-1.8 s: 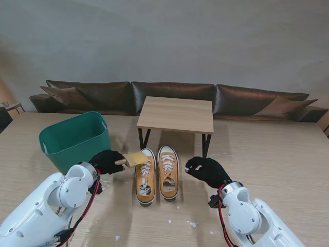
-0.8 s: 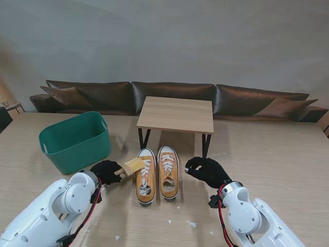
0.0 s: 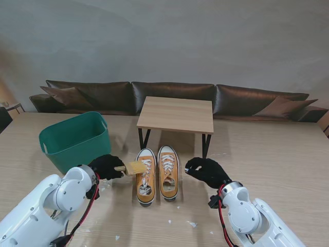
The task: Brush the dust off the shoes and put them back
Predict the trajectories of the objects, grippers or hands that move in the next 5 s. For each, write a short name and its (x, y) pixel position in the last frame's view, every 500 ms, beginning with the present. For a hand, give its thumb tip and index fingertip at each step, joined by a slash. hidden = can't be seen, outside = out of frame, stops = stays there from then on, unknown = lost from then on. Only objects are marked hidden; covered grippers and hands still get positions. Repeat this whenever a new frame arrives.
wooden brush with yellow bristles: (127, 168) (146, 159) (154, 153) (159, 149) (157, 150) (152, 156) (146, 158) (146, 154) (155, 149) (156, 151) (150, 155)
left hand: (122, 175)/(124, 166) (140, 164)/(144, 156) (149, 158)/(151, 150) (153, 154)/(155, 145) (152, 155)/(154, 147) (146, 161)/(149, 153) (140, 164)/(143, 155) (140, 159)/(143, 150) (150, 155)/(152, 146) (151, 157)/(154, 148) (144, 161)/(148, 152)

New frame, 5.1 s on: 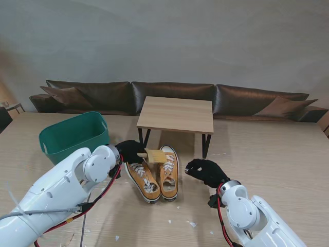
wooden brush with yellow bristles: (148, 155) (144, 154) (135, 156) (114, 166) (97, 173) (92, 178) (91, 180) (91, 181) (90, 182) hidden hidden
left hand: (142, 161)/(146, 152) (138, 160)/(141, 151) (129, 162)/(132, 153) (108, 172)/(110, 162) (91, 181)/(93, 170) (86, 186)/(87, 175) (86, 189)/(87, 178) (86, 189)/(83, 177) (91, 190)/(87, 177) (118, 185)/(118, 173) (137, 185)/(143, 174)

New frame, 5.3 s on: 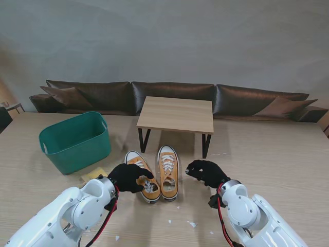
left hand: (142, 189)/(153, 177) (144, 192)/(154, 181) (145, 195)/(155, 186) (145, 198)/(155, 189) (143, 200)/(152, 189) (142, 201)/(151, 190) (143, 200)/(150, 190) (139, 201)/(148, 191) (138, 202)/(147, 192) (137, 202)/(148, 190) (135, 197)/(147, 184)

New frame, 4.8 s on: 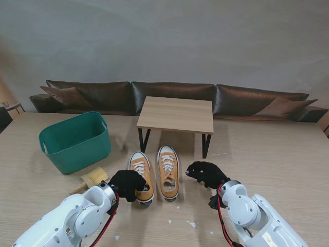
orange canvas sneaker: (141, 178) (142, 175) (143, 173) (144, 169) (148, 162) (154, 162) (155, 164) (155, 166) (150, 174) (145, 176) (142, 175)
left hand: (135, 199)/(147, 188) (135, 193)/(146, 179) (136, 186)/(146, 169) (136, 179)/(146, 160) (141, 172)/(149, 150) (145, 172)/(154, 149) (146, 170)/(155, 148) (144, 169)/(155, 146) (138, 172)/(150, 148) (134, 169)/(145, 147) (128, 177)/(135, 157)
right hand: (186, 172)/(187, 169) (183, 170)/(184, 162) (180, 168)/(180, 155) (176, 168)/(176, 149) (166, 178)/(166, 145) (157, 180)/(160, 145) (153, 180)/(158, 150) (151, 177)/(157, 153) (145, 181)/(153, 159) (141, 180)/(151, 160) (139, 177)/(150, 158)

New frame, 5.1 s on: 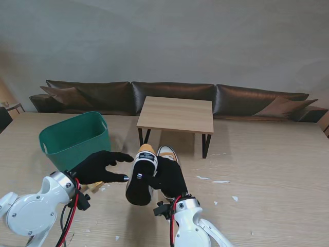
orange canvas sneaker: (142, 175) (144, 166) (148, 161) (151, 160) (146, 161) (134, 175) (131, 178) (133, 176) stops
left hand: (127, 179)/(133, 160) (133, 183)/(138, 155) (144, 177)/(144, 154) (151, 175)/(147, 153) (147, 171)/(142, 151) (139, 180)/(131, 164) (136, 180)/(127, 166) (139, 175)/(130, 164) stops
right hand: (138, 176)/(150, 158) (141, 165)/(155, 148) (146, 158)/(160, 144) (149, 157)/(163, 144) (151, 156)/(164, 140) (164, 149)/(171, 135) (174, 151)/(179, 139) (178, 153)/(183, 142) stops

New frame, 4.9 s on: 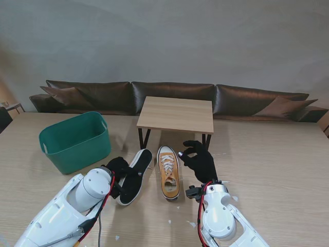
left hand: (140, 174)/(132, 165) (139, 174)/(131, 165) (137, 175)/(128, 166) (131, 175)/(123, 168) (129, 175)/(121, 169) (130, 174)/(122, 168) (133, 173)/(124, 167) (134, 172)/(124, 166) (135, 171)/(126, 166) stops

